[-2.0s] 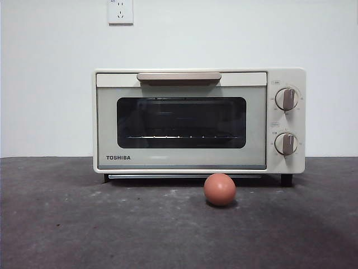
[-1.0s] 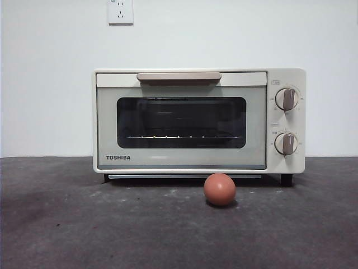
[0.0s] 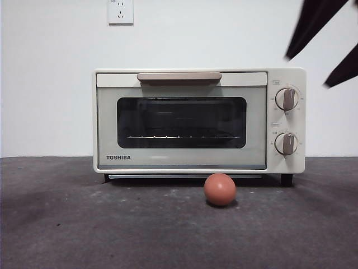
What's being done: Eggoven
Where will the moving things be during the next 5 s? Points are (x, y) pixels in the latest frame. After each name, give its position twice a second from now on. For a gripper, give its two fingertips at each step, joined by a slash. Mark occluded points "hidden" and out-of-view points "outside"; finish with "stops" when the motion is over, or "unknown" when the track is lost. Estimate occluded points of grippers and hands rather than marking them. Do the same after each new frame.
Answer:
brown egg: (220, 189) (220, 189) (220, 189) (223, 189) (245, 130) (295, 6) (317, 1) (317, 1) (317, 1) (314, 0) (302, 6)
toaster oven door: (181, 120) (181, 120) (181, 120) (181, 120) (181, 120) (181, 120) (181, 120) (181, 120) (181, 120) (181, 139) (180, 187)
left gripper: outside outside outside outside (43, 35)/(48, 30) (128, 31)/(131, 26) (158, 61)/(161, 58) (170, 72)/(172, 69) (179, 75)/(182, 71) (189, 77)/(192, 73) (158, 58)/(162, 54)
right gripper: (287, 58)/(326, 85) (221, 126)/(260, 142) (198, 182)/(237, 190) (203, 193)/(236, 195) (224, 133)/(258, 135) (267, 6)/(307, 19) outside outside outside outside outside

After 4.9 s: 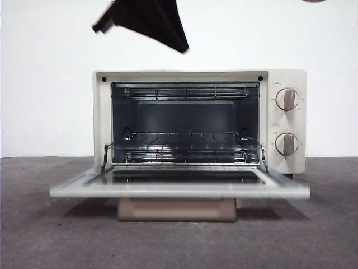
brown egg: (314, 1) (271, 21) (242, 87) (226, 131) (227, 132) (227, 132) (227, 132) (227, 132) (228, 125) (224, 124) (222, 126)
toaster oven door: (181, 188) (180, 184) (180, 184) (180, 184) (180, 184) (180, 184) (180, 184) (179, 184) (182, 159) (183, 128) (182, 120)
left gripper: (184, 53)/(188, 49) (95, 72)/(99, 69) (53, 87)/(58, 82) (27, 96)/(32, 90) (27, 96)/(32, 90) (28, 97)/(33, 91) (43, 122)/(47, 117) (65, 172)/(69, 168) (83, 175)/(87, 171) (98, 133)/(100, 129) (93, 99)/(94, 96)
right gripper: outside (247, 21)/(285, 33) (222, 88)/(254, 93) (211, 134)/(237, 134) (209, 134)/(239, 135) (207, 115)/(238, 120) (218, 44)/(251, 55) outside outside outside outside

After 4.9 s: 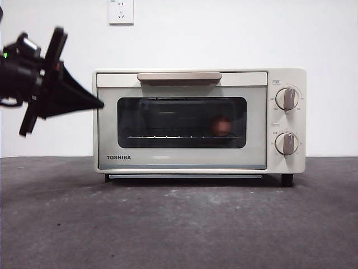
left gripper: (102, 107)/(103, 104) (57, 69)/(59, 65) (12, 33)/(16, 27) (3, 25)/(6, 20) (3, 25)/(6, 20) outside outside outside outside outside outside
right gripper: outside outside (298, 3)/(302, 9) (289, 18)/(293, 24) (289, 18)/(293, 24) (289, 18)/(293, 24) (289, 18)/(293, 24) (289, 18)/(293, 24) (289, 18)/(293, 24) (294, 15)/(297, 21) (301, 10)/(304, 16)

